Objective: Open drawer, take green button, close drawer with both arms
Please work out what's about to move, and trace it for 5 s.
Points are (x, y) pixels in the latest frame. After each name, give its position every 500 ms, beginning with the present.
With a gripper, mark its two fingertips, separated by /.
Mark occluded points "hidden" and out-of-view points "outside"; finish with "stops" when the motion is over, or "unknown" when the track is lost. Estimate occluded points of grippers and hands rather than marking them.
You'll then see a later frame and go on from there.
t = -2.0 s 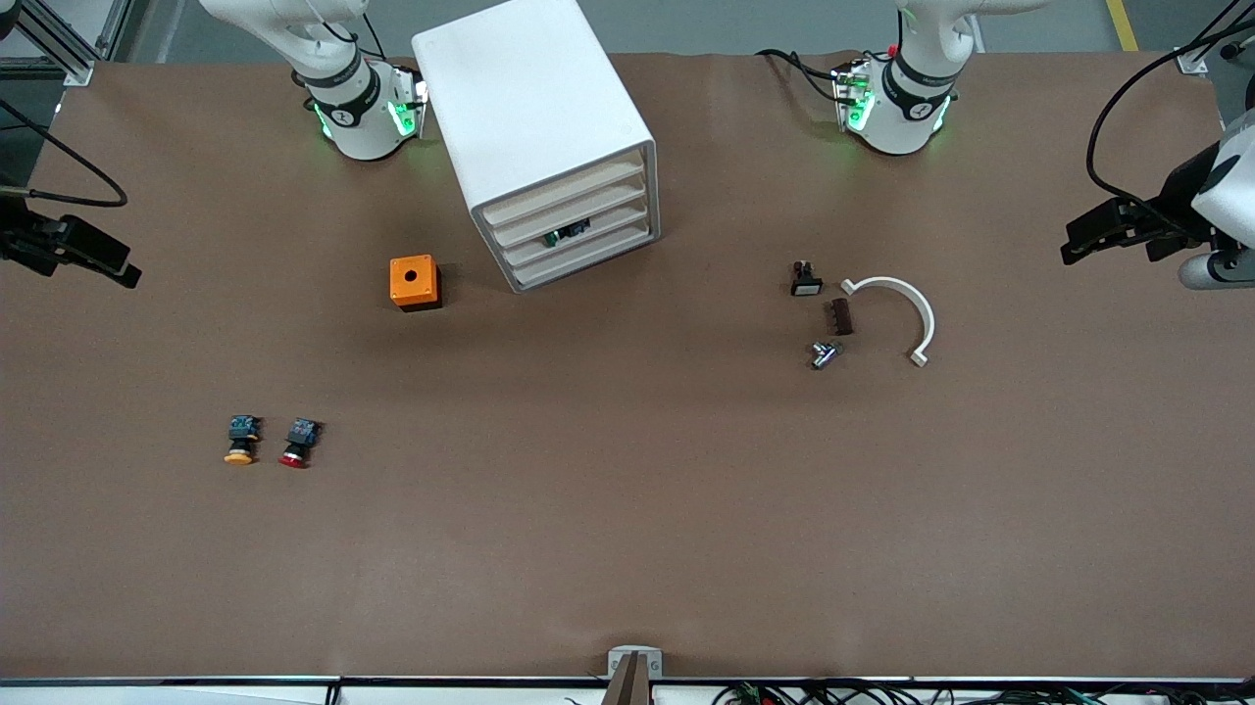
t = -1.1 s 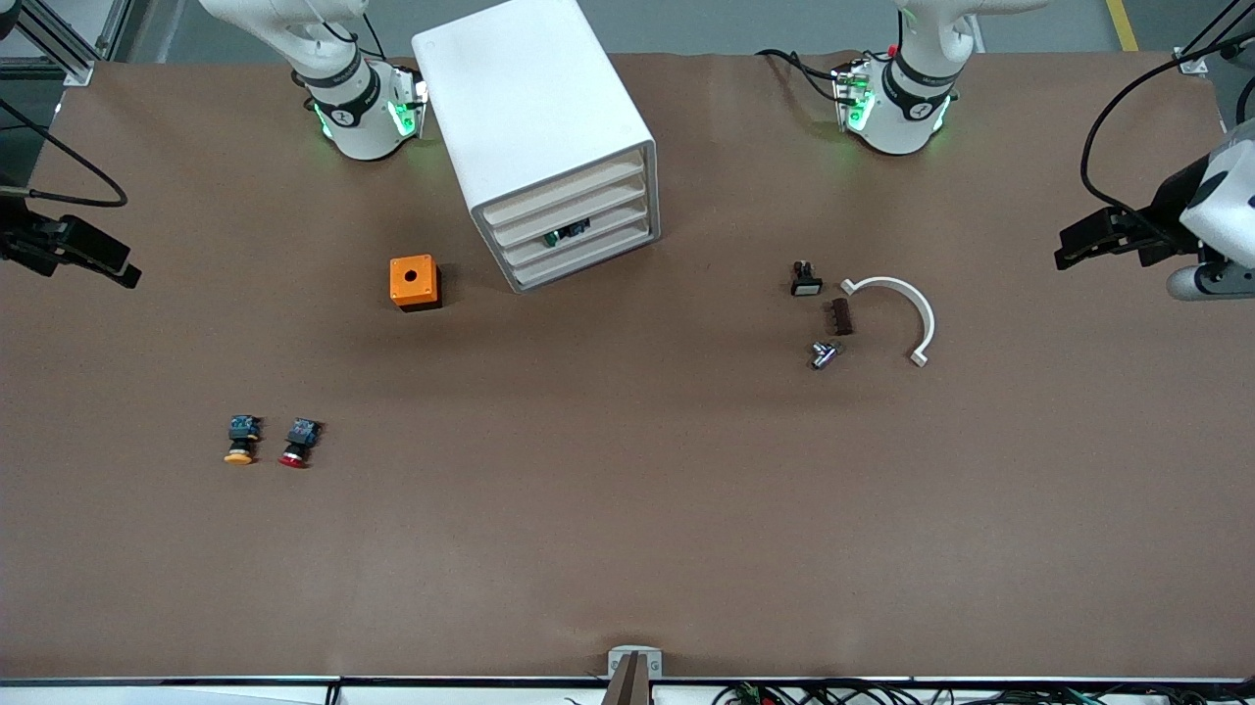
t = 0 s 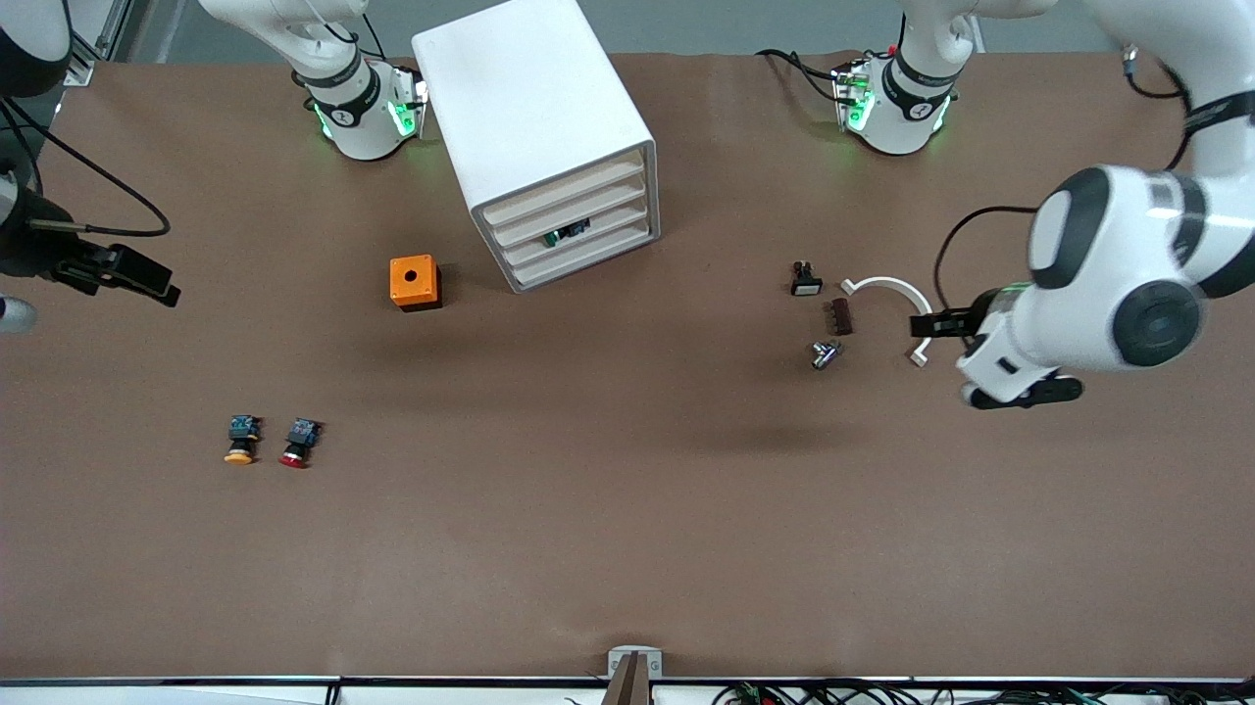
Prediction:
green push button: (567, 233) (567, 233) (567, 233) (567, 233) (567, 233) (567, 233) (567, 233) (567, 233) (567, 233) (573, 245) (585, 269)
white drawer: (553, 200) (553, 200) (553, 200) (553, 200) (553, 200) (553, 200) (553, 200) (553, 200) (553, 200) (558, 210) (569, 229)
robot's left gripper: (920, 323)/(984, 315) (809, 324)/(858, 292) (733, 328)/(758, 279) (695, 322)/(702, 280) (661, 290)/(662, 256) (641, 262)/(639, 239) (629, 233)/(627, 216) (623, 206)/(621, 194) (621, 200)/(621, 196) (624, 206)/(623, 203) (636, 243)/(635, 239)
robot's right gripper: (99, 288)/(173, 298) (139, 301)/(209, 317) (186, 298)/(250, 323) (234, 285)/(288, 321) (284, 273)/(328, 316) (330, 268)/(372, 316) (348, 269)/(389, 319) (371, 264)/(407, 318) (412, 260)/(445, 317) (469, 251)/(500, 308) (516, 251)/(548, 304)

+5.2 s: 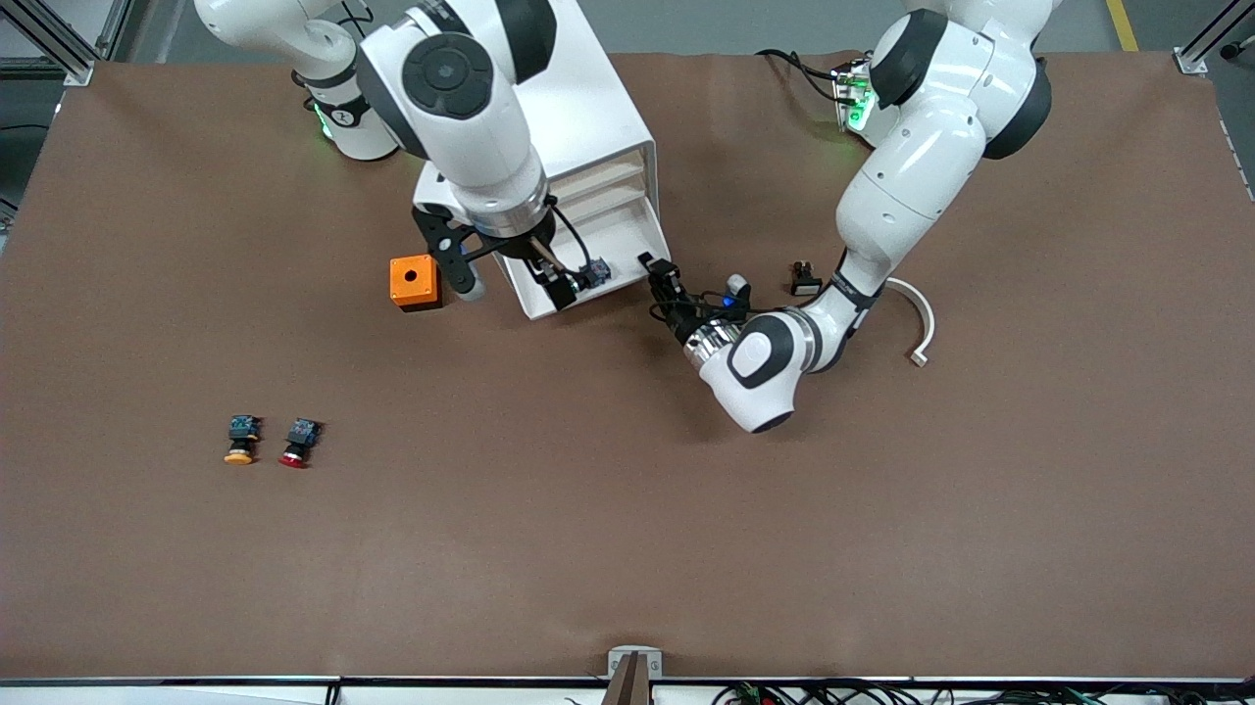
green push button: (588, 276) (597, 301) (598, 305) (598, 305) (598, 306) (595, 313) (572, 331) (514, 365) (442, 403) (369, 435) (342, 455)
white drawer: (573, 235) (584, 258) stops
robot's left gripper: (641, 258)/(640, 254) (654, 285)/(653, 278) (656, 303)/(658, 277) (667, 330)/(686, 287) (700, 358)/(732, 316) (694, 384)/(732, 345) (706, 405)/(746, 370) (710, 435)/(754, 404) (685, 436)/(728, 404) (644, 403)/(688, 372) (620, 371)/(665, 345)
robot's right gripper: (528, 249)/(561, 301) (562, 254)/(593, 300) (581, 278)/(611, 320) (592, 281)/(621, 320) (594, 285)/(621, 318) (600, 300)/(614, 316) (580, 313)/(594, 330) (515, 350)/(533, 365) (440, 382)/(463, 392) (356, 415)/(382, 421) (325, 441)/(351, 444)

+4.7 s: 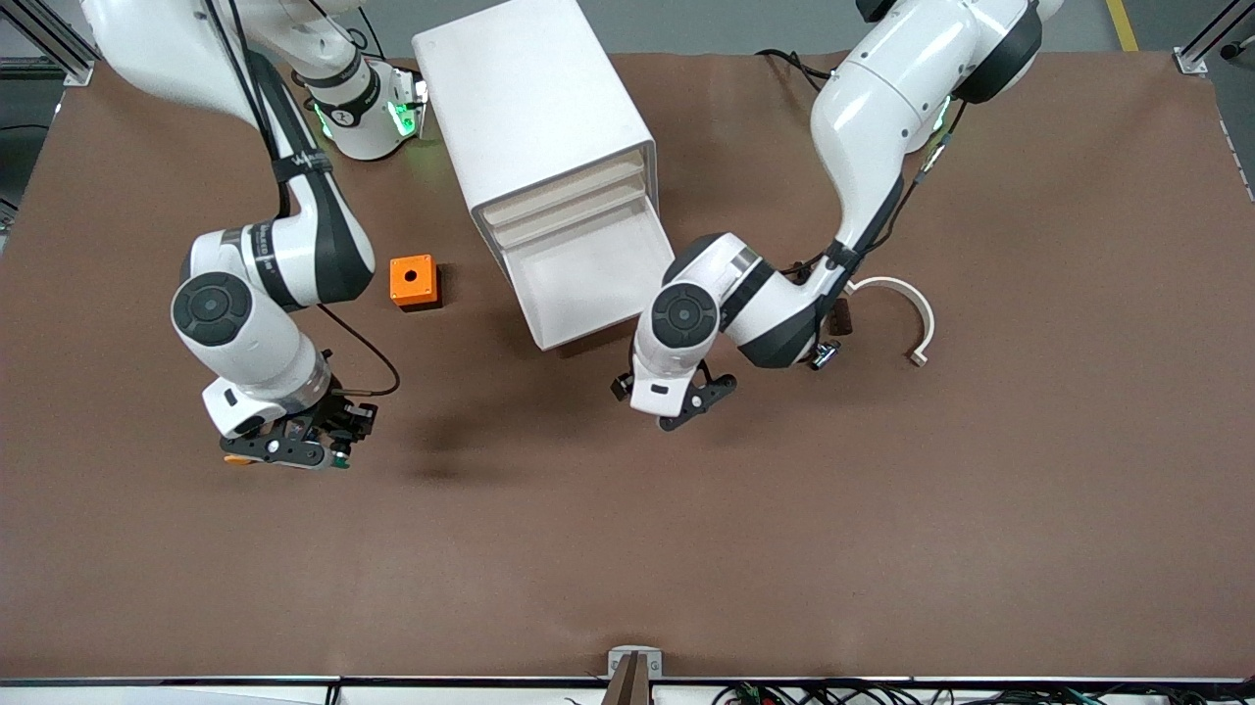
white drawer: (586, 262) (586, 262) (577, 244) (568, 227) (559, 209) (553, 200) stops
robot's left gripper: (629, 386)/(674, 358) (607, 355)/(653, 332) (591, 326)/(638, 306) (578, 303)/(623, 281) (568, 281)/(612, 259) (557, 268)/(601, 245) (554, 263)/(596, 239) (555, 264)/(597, 240) (576, 317)/(621, 287) (697, 350)/(749, 317) (814, 350)/(875, 322)
robot's right gripper: (333, 430)/(359, 434) (336, 442)/(360, 445) (327, 447)/(349, 450) (340, 444)/(361, 447) (335, 446)/(365, 450) (291, 452)/(341, 455) (204, 437)/(259, 434) (148, 387)/(211, 386) (99, 314)/(168, 316) (62, 281)/(138, 285) (39, 259)/(118, 263)

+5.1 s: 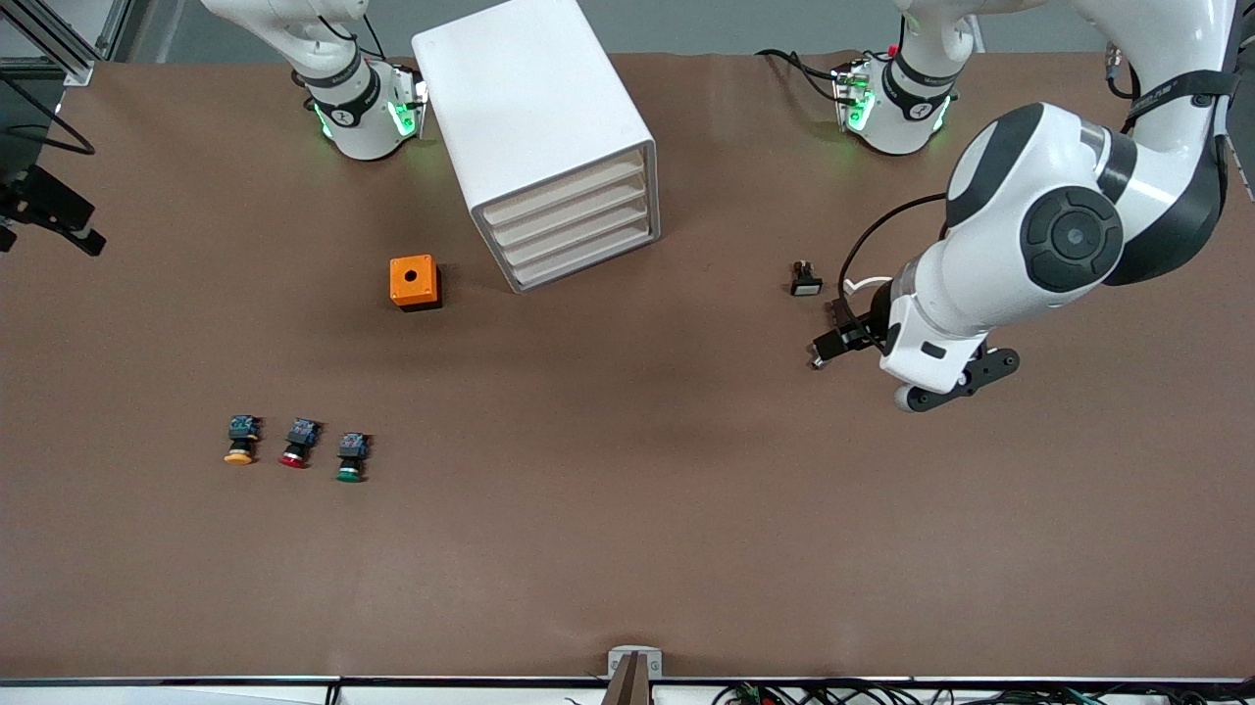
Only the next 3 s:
robot's left gripper: (826, 347)/(888, 322) (905, 336)/(972, 316) (1028, 284)/(1104, 277) (1040, 268)/(1112, 263) (1045, 287)/(1120, 284) (1077, 286)/(1157, 282) (1075, 261)/(1157, 258)

